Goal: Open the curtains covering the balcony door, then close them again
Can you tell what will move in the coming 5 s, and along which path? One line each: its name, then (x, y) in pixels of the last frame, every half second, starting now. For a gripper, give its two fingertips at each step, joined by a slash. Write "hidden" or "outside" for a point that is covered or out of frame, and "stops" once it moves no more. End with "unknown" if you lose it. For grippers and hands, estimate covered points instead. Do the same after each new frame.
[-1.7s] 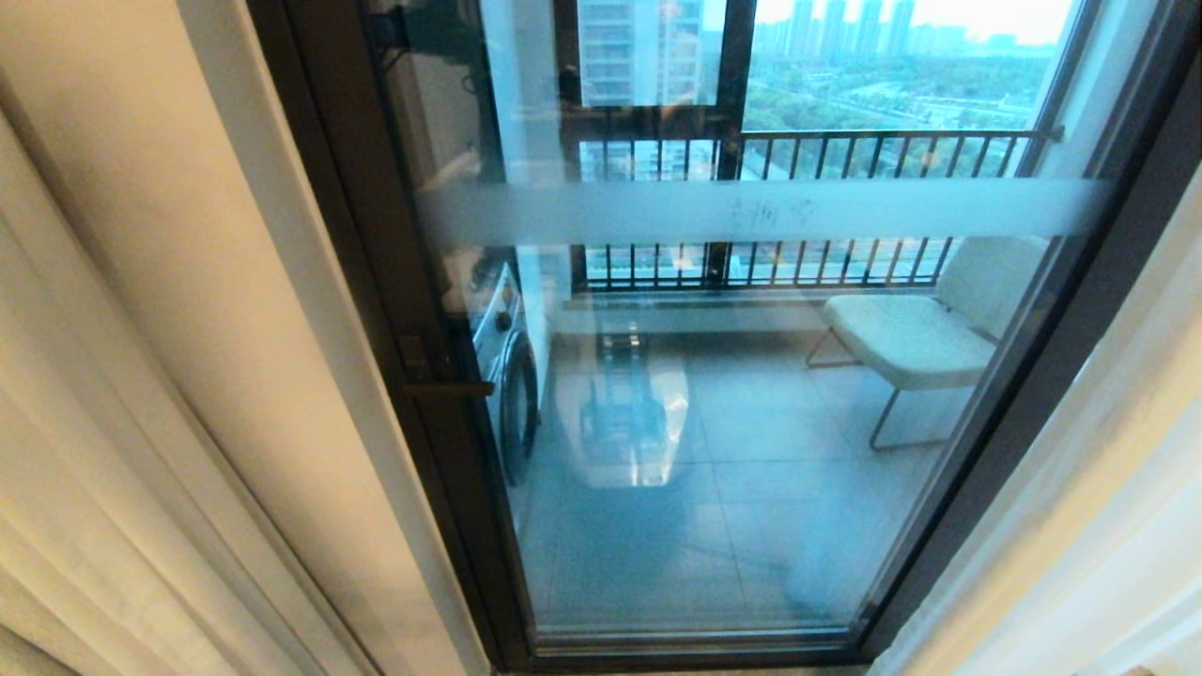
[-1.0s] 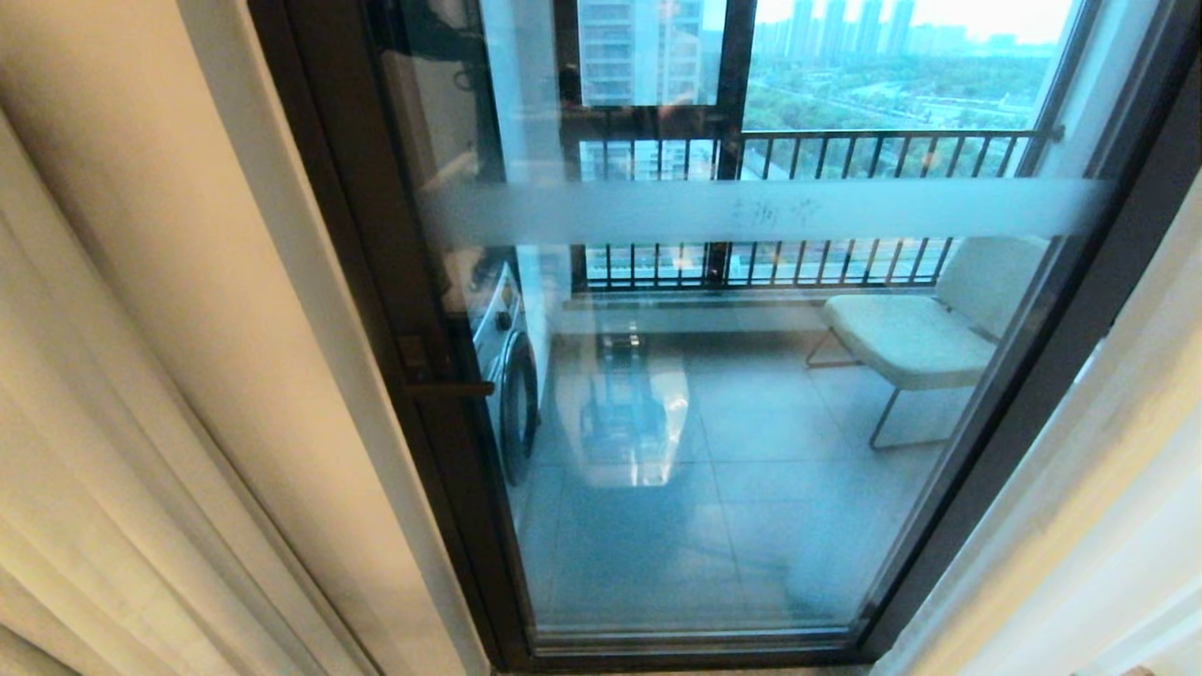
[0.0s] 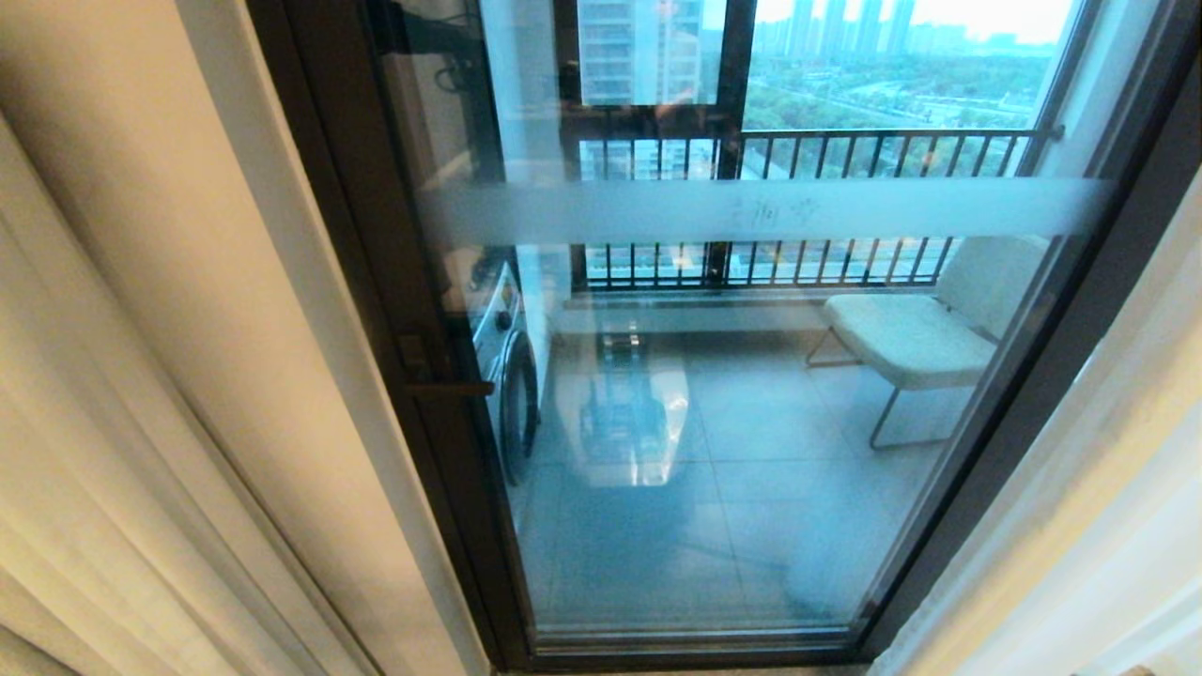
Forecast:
sheer white curtain panel: (124, 471) (124, 471) (124, 471) (124, 471) (124, 471) (124, 471) (126, 470) (135, 456) (158, 420) (179, 396) (187, 390)

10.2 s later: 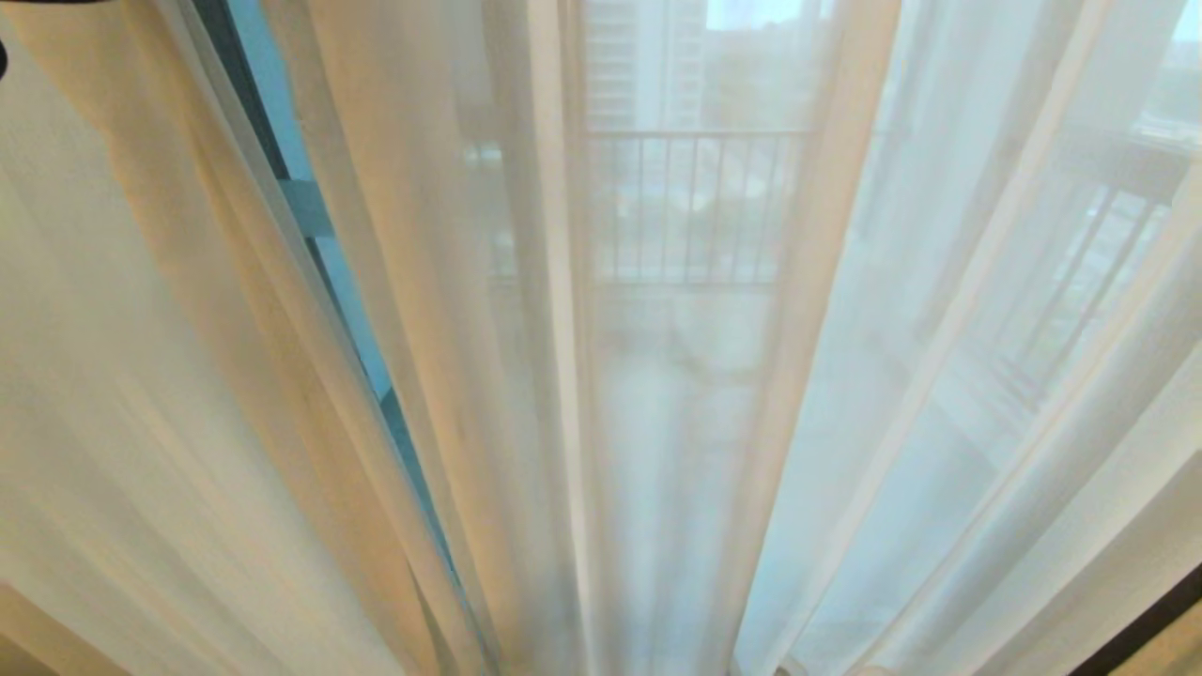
sheer white curtain panel: (184, 387) (184, 387) (192, 389) (192, 379) (237, 353) (335, 339) (387, 330) (377, 332) (347, 336) (318, 340) (297, 345)

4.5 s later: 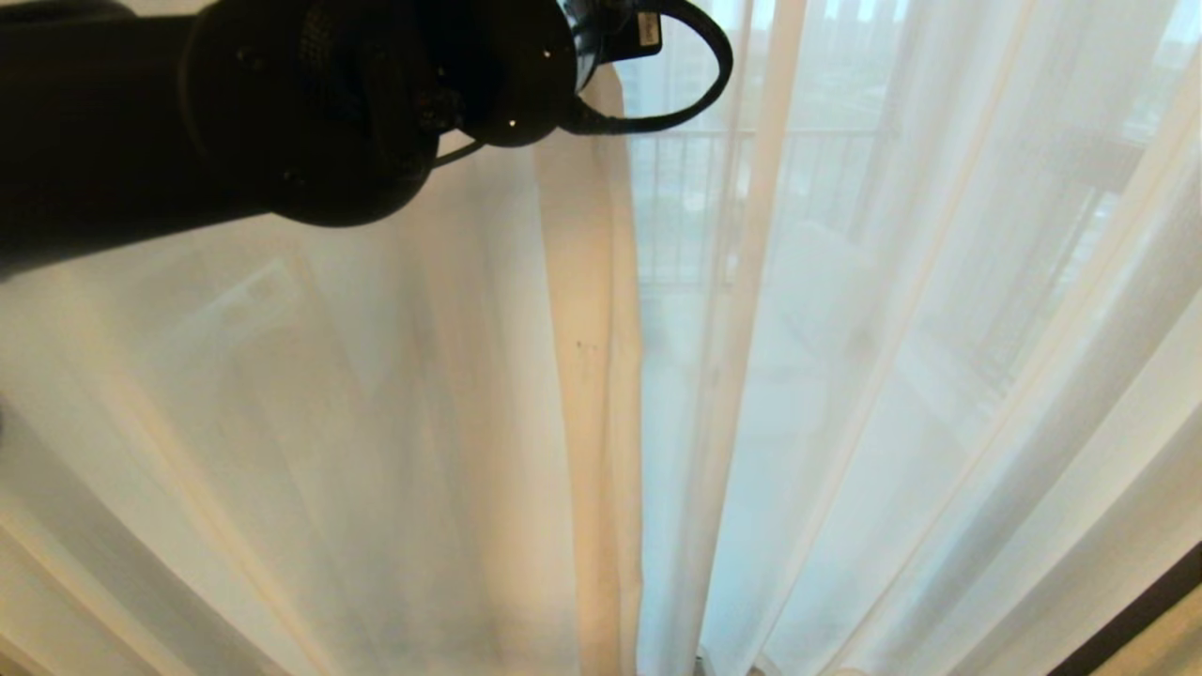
sheer white curtain panel: (319, 340) (298, 345) (274, 351) (238, 361) (225, 362) stops
left gripper: outside outside (527, 90)/(516, 78) (355, 243)/(344, 239) (207, 336)/(197, 330) outside outside outside outside outside outside

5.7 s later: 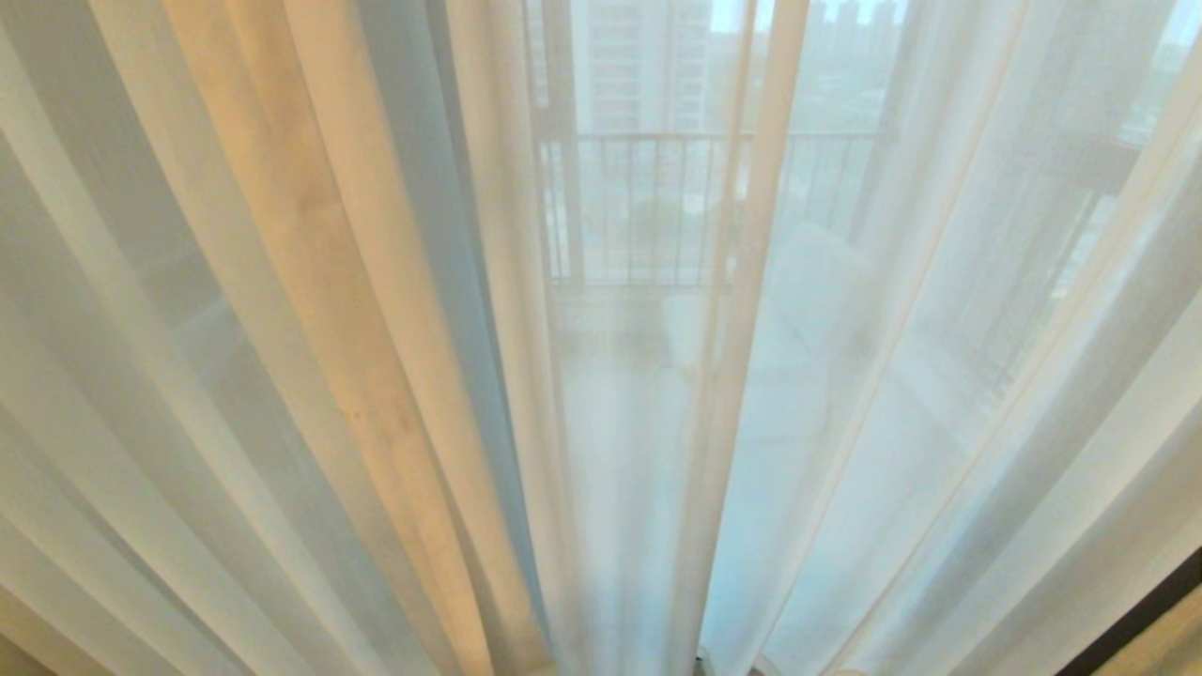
sheer white curtain panel: (225, 362) (225, 362) (225, 362) (228, 362) (236, 360) (243, 357) (276, 348) (312, 339) (359, 333) (416, 327) (451, 323)

